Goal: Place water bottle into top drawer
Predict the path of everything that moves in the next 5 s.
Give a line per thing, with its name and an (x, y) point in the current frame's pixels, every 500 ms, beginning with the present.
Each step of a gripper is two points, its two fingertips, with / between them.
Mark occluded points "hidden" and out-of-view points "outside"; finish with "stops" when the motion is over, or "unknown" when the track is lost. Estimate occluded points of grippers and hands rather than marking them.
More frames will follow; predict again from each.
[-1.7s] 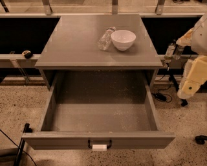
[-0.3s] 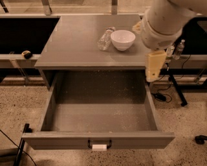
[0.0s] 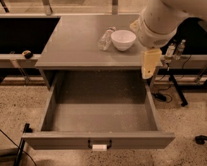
robot gripper with yellow fingers: (130, 27)/(146, 77) (123, 18)/(145, 59) (111, 17)/(139, 50) (101, 18)/(132, 47) (96, 18)/(129, 45) (87, 20)/(121, 44) (81, 23)/(114, 45) (78, 27)/(111, 47) (79, 29)/(111, 46) (81, 30)/(112, 46) (86, 33)/(111, 46)

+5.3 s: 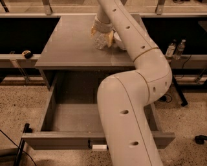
clear plastic water bottle: (104, 38) (102, 34) (101, 25) (104, 31) (109, 52) (108, 55) (104, 52) (101, 56) (104, 75) (106, 85) (109, 92)
robot gripper with yellow fingers: (91, 37)/(109, 47) (92, 36)/(105, 43) (91, 27)/(104, 36) (94, 30)/(107, 41) (100, 51)/(113, 62) (100, 54)/(112, 65) (97, 53)/(110, 62) (95, 60)/(108, 67) (100, 81)/(114, 83) (103, 97)/(117, 94) (105, 104)/(120, 100)

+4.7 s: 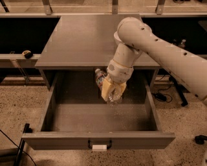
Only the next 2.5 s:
clear plastic water bottle: (108, 87) (109, 94) (110, 101) (110, 107) (109, 112) (109, 117)
robot gripper with yellow fingers: (105, 100)/(119, 96) (106, 105)/(120, 102) (107, 113)/(120, 109) (107, 118)/(121, 114) (104, 119)/(120, 115) (101, 119)/(120, 116)

